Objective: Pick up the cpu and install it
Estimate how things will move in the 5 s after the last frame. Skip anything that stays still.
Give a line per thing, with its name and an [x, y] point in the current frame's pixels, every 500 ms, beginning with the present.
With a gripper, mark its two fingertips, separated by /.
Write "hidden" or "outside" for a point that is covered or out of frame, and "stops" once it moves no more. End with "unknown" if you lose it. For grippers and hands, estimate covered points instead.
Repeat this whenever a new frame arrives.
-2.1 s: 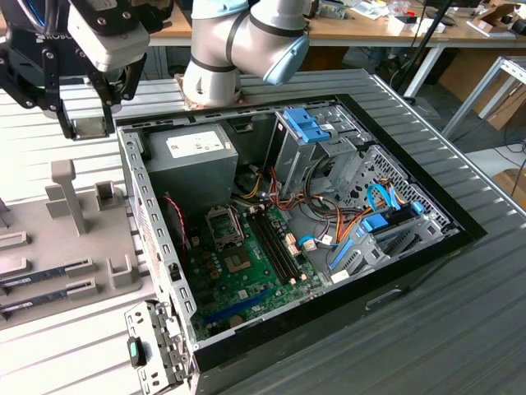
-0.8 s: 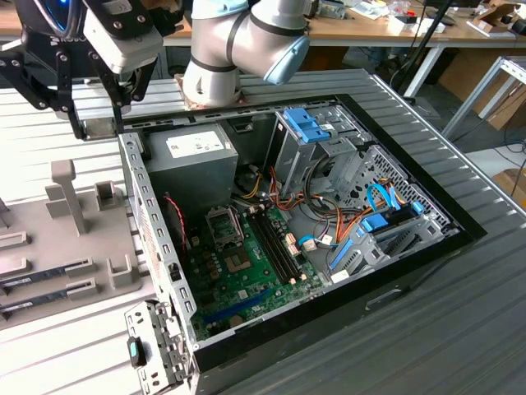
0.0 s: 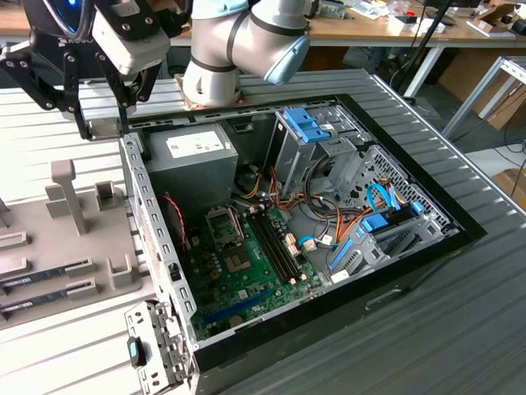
square silver CPU chip: [105, 128] [110, 128] [116, 128] [122, 129] [127, 129] [130, 130] [134, 131] [138, 132] [141, 132] [144, 132] [148, 133]
gripper: [123, 128]/[88, 132] [128, 128]/[93, 132] [133, 129]/[99, 132] [138, 129]/[104, 133] [143, 130]/[110, 134] [148, 131]/[115, 135] [150, 132]/[117, 136] [154, 133]/[122, 137] [158, 134]/[126, 137] [161, 134]/[129, 138] [163, 134]/[132, 138]

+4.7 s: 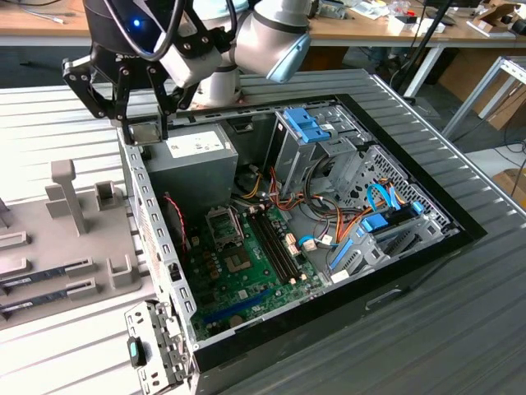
square silver CPU chip: [145, 132] [149, 134] [152, 134] [155, 135] [157, 135] [160, 136] [162, 136] [165, 137] [168, 137] [170, 138] [173, 138]
gripper: [161, 134]/[130, 138] [165, 134]/[134, 138] [168, 135]/[137, 139] [170, 135]/[140, 139] [173, 136]/[143, 140] [175, 136]/[145, 140] [178, 137]/[148, 140] [181, 137]/[151, 141] [184, 138]/[154, 141] [186, 138]/[157, 142] [188, 139]/[159, 143]

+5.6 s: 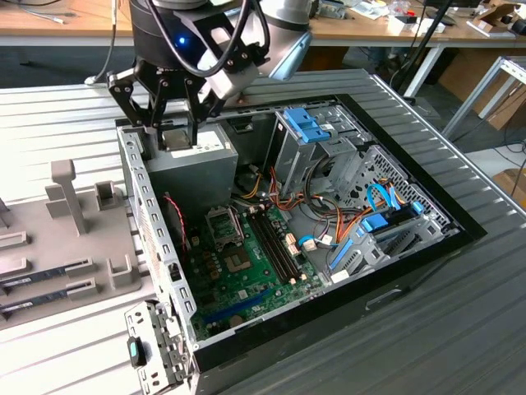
square silver CPU chip: [176, 139] [180, 141] [184, 143] [188, 144] [190, 145] [192, 146] [194, 147] [196, 148] [198, 148] stops
gripper: [191, 140]/[162, 144] [192, 141]/[164, 145] [196, 142]/[168, 146] [202, 145]/[174, 149] [203, 145]/[176, 149] [205, 146]/[177, 150] [208, 147]/[180, 151] [210, 147]/[182, 151] [212, 148]/[185, 152] stops

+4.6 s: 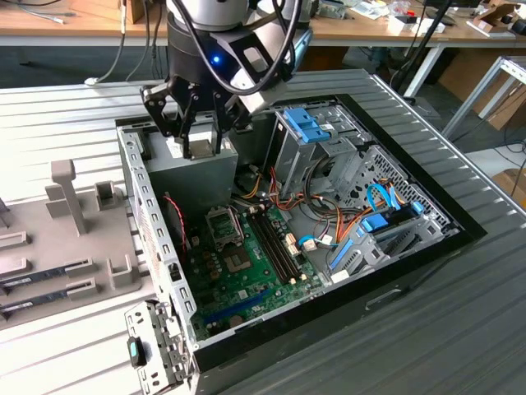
square silver CPU chip: [201, 149] [203, 149] [205, 150] [206, 150] [207, 150] [208, 151] [208, 151] [208, 152] [209, 153] [211, 156] [213, 158]
gripper: [214, 149]/[187, 153] [216, 149]/[189, 153] [218, 150]/[191, 153] [220, 150]/[193, 154] [220, 150]/[194, 154] [221, 151]/[195, 154] [221, 151]/[195, 155] [221, 152]/[195, 156] [222, 153]/[196, 157] [224, 156]/[198, 160] [225, 159]/[199, 163]

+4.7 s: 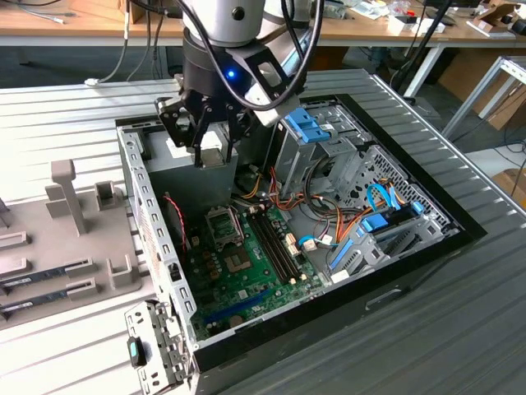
square silver CPU chip: [212, 157] [214, 159] [215, 161] [217, 162] [219, 162] [221, 163] [223, 164] [224, 165] [226, 175] [227, 198] [228, 221]
gripper: [224, 158]/[198, 162] [226, 159]/[200, 164] [228, 160]/[202, 165] [229, 161]/[204, 166] [231, 162]/[206, 166] [233, 163]/[208, 167] [235, 164]/[210, 168] [237, 164]/[211, 169] [238, 165]/[213, 169] stops

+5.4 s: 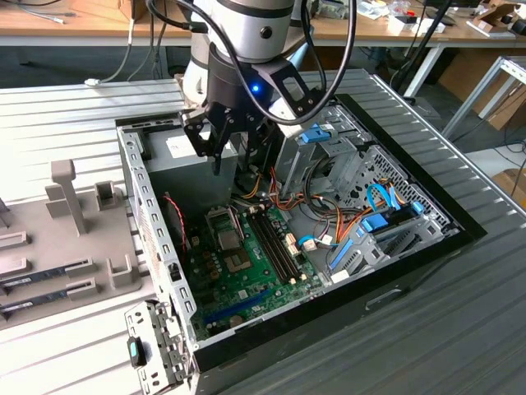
gripper: [242, 165]/[217, 169] [242, 165]/[217, 169] [242, 166]/[217, 170] [242, 166]/[218, 171] [243, 167]/[218, 171] [243, 167]/[218, 171] [245, 171]/[220, 176] [255, 186]/[230, 191] [259, 192]/[235, 197] [256, 196]/[232, 201] [254, 201]/[230, 206]

